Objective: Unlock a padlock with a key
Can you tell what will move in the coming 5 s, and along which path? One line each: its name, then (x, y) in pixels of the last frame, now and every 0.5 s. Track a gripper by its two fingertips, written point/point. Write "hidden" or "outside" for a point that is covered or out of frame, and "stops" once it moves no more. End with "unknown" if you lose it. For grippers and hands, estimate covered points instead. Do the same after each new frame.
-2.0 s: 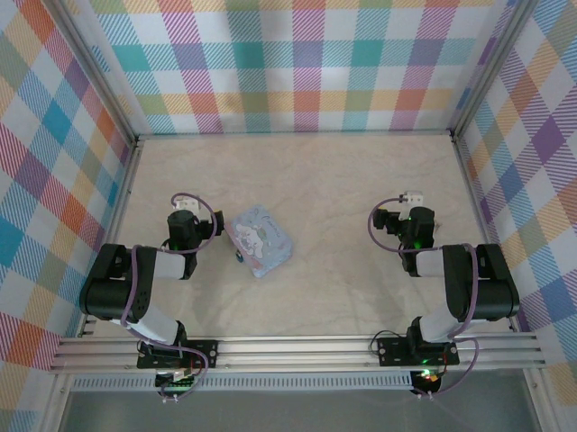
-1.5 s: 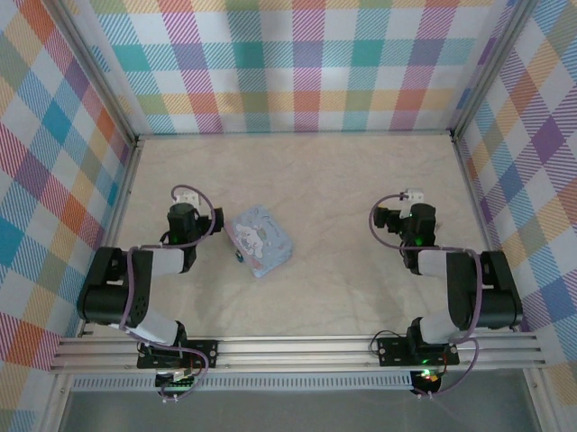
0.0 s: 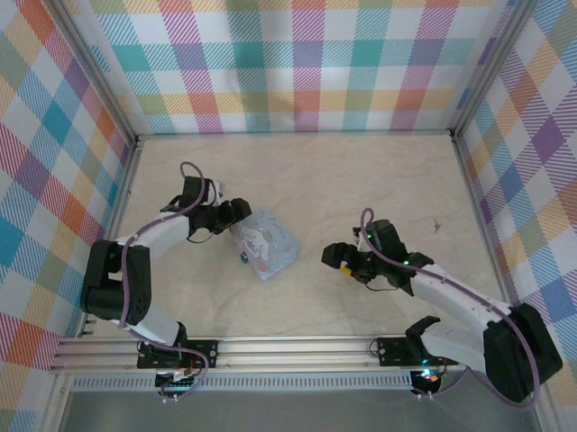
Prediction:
light blue tin box: (264, 244) (276, 252) (283, 244) (290, 230) (295, 222) stops
small blue padlock: (243, 258) (259, 270) (276, 266) (289, 253) (294, 245) (295, 242) (297, 240) hidden hidden hidden hidden
robot's left gripper: (235, 218)/(251, 210) (248, 229)/(262, 225) (251, 237)/(263, 233) (261, 230)/(273, 227) (270, 216)/(282, 212) (265, 217)/(287, 210) (259, 217)/(283, 214) (291, 241)/(313, 246) (299, 246)/(321, 253) (305, 245)/(328, 256) (305, 240)/(329, 251)
robot's right gripper: (323, 257)/(342, 266) (302, 257)/(315, 263) (303, 232)/(316, 239) (307, 210)/(321, 216) (314, 198)/(328, 204) (313, 197)/(333, 206) (356, 186)/(379, 196) (428, 207)/(446, 224) (431, 221)/(445, 234) (436, 214)/(450, 226) (433, 215)/(445, 226)

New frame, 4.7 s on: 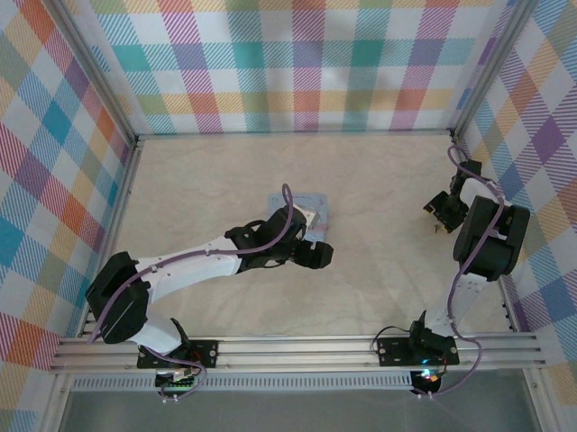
small silver keys on a ring: (436, 226) (436, 226) (435, 225) (414, 210) (389, 192) (351, 191) (341, 195) (334, 197) stops
robot's left gripper: (306, 241)/(330, 252) (305, 240)/(329, 251) (305, 240)/(329, 250) (304, 239)/(328, 249) (287, 209)/(312, 213) (301, 180)/(314, 183) (329, 190)/(336, 195) (333, 192)/(337, 196) (333, 195)/(335, 197) (331, 196)/(331, 197) (328, 194)/(333, 200)
robot's right gripper: (434, 214)/(447, 225) (433, 216)/(446, 227) (440, 222)/(442, 224) (438, 217)/(438, 217) (395, 185)/(395, 185) (357, 182)/(357, 182) (341, 187)/(341, 187) (336, 188)/(336, 188) stops

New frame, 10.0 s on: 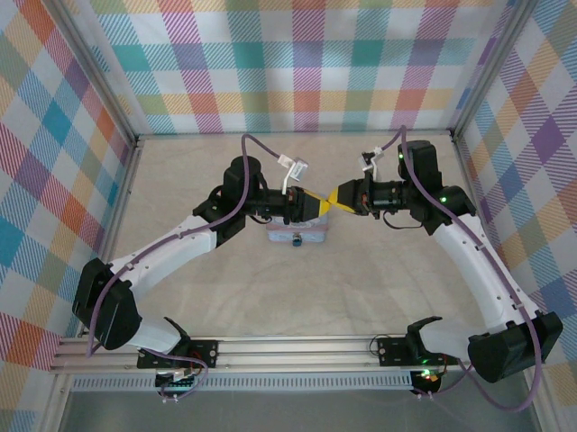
small silver keys on a ring: (328, 203) (328, 207) (328, 210) (327, 213) (327, 214) (326, 216) (325, 215) (332, 208) (333, 198) (333, 187) (335, 188)
robot's left gripper: (329, 201)/(330, 204) (328, 203)/(328, 204) (326, 209)/(326, 209) (328, 211)/(328, 211) (327, 214)/(327, 214) (326, 212)/(327, 216) (324, 209)/(325, 213) (308, 193)/(317, 198) (313, 192)/(322, 183) (333, 184)/(336, 170) (343, 183)/(344, 170)
robot's right gripper: (330, 197)/(330, 197) (330, 197)/(330, 197) (330, 199)/(336, 202) (324, 203)/(327, 204) (324, 205)/(325, 205) (326, 205)/(326, 205) (327, 204)/(327, 204) (334, 198)/(334, 198) (348, 182)/(348, 182) (338, 176)/(338, 176) (334, 179)/(335, 179)

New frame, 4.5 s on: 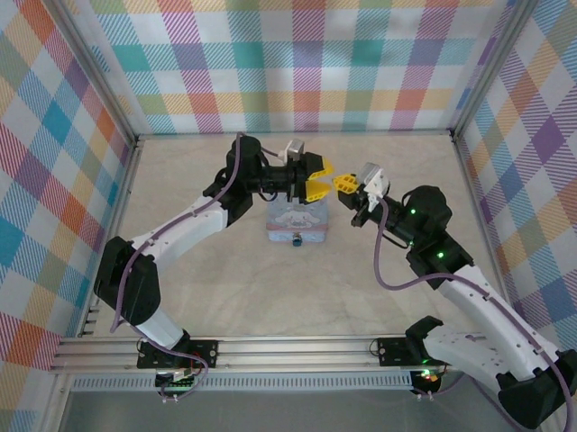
small silver keys on a ring: (333, 187) (335, 188) (336, 188) (336, 191) (334, 191) (331, 192) (325, 193) (310, 193) (309, 196) stops
robot's left gripper: (333, 184)/(336, 170) (343, 183)/(344, 170) (341, 177)/(342, 173) (341, 184)/(343, 170) (342, 182)/(343, 175) (342, 177)/(342, 177) (327, 180)/(327, 180) (305, 181)/(306, 181) (313, 184)/(314, 184) (315, 185)/(315, 185) (310, 184)/(314, 184)
robot's right gripper: (338, 176)/(338, 176) (334, 179)/(335, 179) (340, 184)/(340, 184) (342, 181)/(342, 181) (338, 183)/(339, 183) (338, 188)/(338, 188) (341, 193)/(360, 180) (321, 199)/(330, 198) (314, 192)/(319, 191) (316, 191)/(317, 191) (319, 191)/(319, 191)

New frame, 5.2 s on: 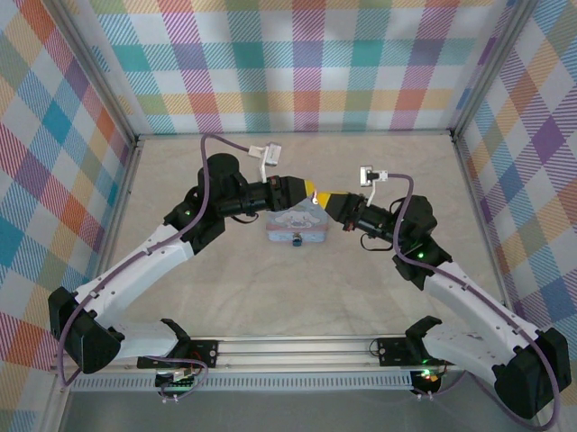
robot's right gripper: (321, 190)/(321, 190) (321, 191)/(321, 191) (323, 192)/(323, 192) (320, 196)/(320, 196) (323, 194)/(324, 194) (324, 194)/(324, 194) (334, 192)/(340, 189) (339, 185)/(360, 195) (328, 188)/(335, 193) (320, 182)/(323, 184) (317, 179)/(319, 181)

